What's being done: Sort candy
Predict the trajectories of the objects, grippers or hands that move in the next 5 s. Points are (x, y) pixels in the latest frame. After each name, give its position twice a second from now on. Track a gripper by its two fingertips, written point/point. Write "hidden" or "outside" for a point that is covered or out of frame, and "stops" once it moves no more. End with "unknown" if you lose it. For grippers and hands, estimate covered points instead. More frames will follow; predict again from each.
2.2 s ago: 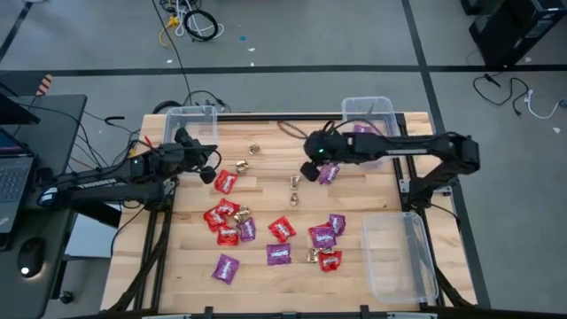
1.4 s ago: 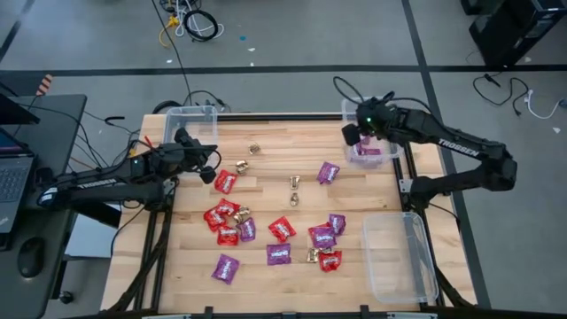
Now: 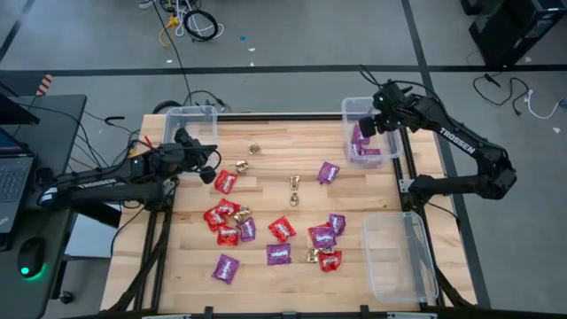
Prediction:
purple candy packet: (378, 128) (378, 128) (382, 134) (376, 136) (366, 146) (365, 145) hidden hidden (365, 146) stops
robot's right gripper: (377, 124)/(377, 124) (377, 124)/(377, 124) (379, 131)/(380, 131) (375, 133)/(376, 133) (372, 134)/(375, 133) (344, 131)/(346, 129) (317, 165)/(317, 163) (313, 178)/(314, 175) (324, 184)/(325, 177) stops

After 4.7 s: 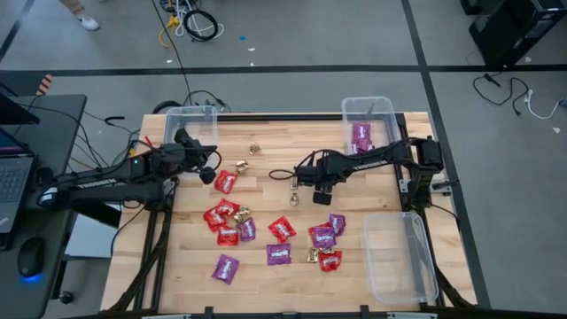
purple candy packet: hidden hidden hidden hidden hidden hidden hidden (310, 155) (319, 138) (338, 115) (353, 107)
robot's right gripper: (323, 183)/(325, 174) (322, 185)/(324, 176) (324, 179)/(324, 178) (324, 179)/(324, 179) (322, 176)/(322, 176) (319, 171)/(319, 171) (310, 166)/(310, 166) (310, 156)/(310, 156) (322, 136)/(322, 136) (340, 113)/(340, 113) (358, 107)/(358, 107)

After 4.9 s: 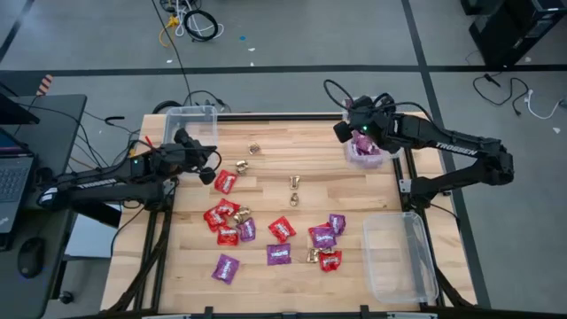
purple candy packet: (353, 107) hidden (376, 122) (382, 122) (383, 121) (370, 124) (362, 130) (359, 133) stops
robot's right gripper: (354, 107)/(354, 107) (367, 110)/(367, 110) (373, 117)/(373, 117) (381, 115)/(381, 115) (381, 113)/(381, 113) (372, 115)/(372, 115) (359, 117)/(359, 117) (355, 119)/(355, 119) stops

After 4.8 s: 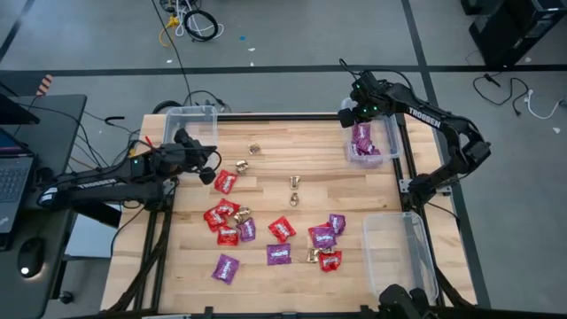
robot's right gripper: (354, 119)/(354, 119) (354, 118)/(354, 118) (353, 118)/(353, 118) (353, 118)/(353, 118) (353, 118)/(353, 118) (353, 119)/(354, 118) (352, 119)/(354, 118) (354, 113)/(355, 113) (334, 127)/(335, 125) (323, 167)/(323, 165) (316, 200)/(316, 198)

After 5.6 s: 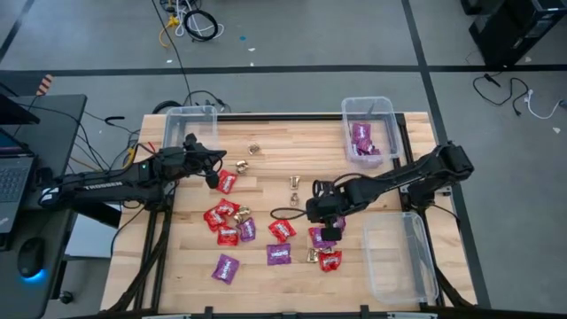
purple candy packet: (323, 237) (323, 237) (323, 237) (323, 237) (323, 234) (322, 230) (322, 225) hidden (313, 201) (307, 190) hidden
red candy packet: (320, 232) (320, 232) (320, 232) (320, 232) (320, 230) (319, 226) (319, 222) hidden hidden (314, 204) (314, 204)
robot's left gripper: (226, 152)/(227, 152) (226, 150)/(227, 151) (226, 151)/(227, 151) (226, 151)/(226, 152) (226, 151)/(226, 152) (226, 151)/(226, 152) (226, 151)/(226, 151) (226, 151)/(227, 151) (231, 154)/(232, 155) (240, 157)/(240, 158) (242, 159)/(242, 160)
robot's right gripper: (318, 218)/(318, 215) (322, 228)/(321, 222) (320, 228)/(320, 221) (319, 227)/(319, 220) (325, 230)/(325, 224) (326, 229)/(327, 223) (324, 217)/(324, 217) (320, 209)/(320, 209) (311, 190)/(311, 190) (313, 186)/(313, 186) (298, 191)/(299, 186)

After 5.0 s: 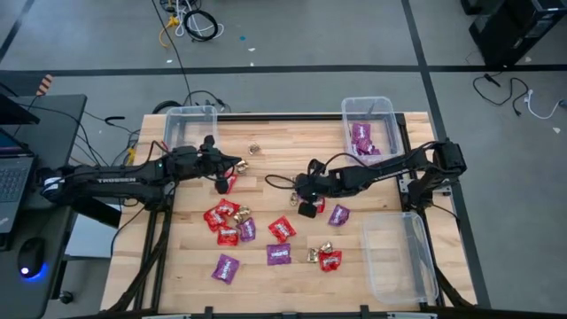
purple candy packet: hidden hidden hidden hidden hidden hidden hidden hidden hidden (339, 128) (355, 121)
robot's right gripper: (298, 191)/(299, 186) (302, 196)/(306, 187) (303, 197)/(307, 188) (304, 197)/(306, 192) (304, 196)/(306, 192) (304, 195)/(305, 191) (304, 185)/(305, 182) (309, 159)/(311, 156) (320, 136)/(322, 134) (334, 130)/(336, 129) (354, 123)/(356, 122)

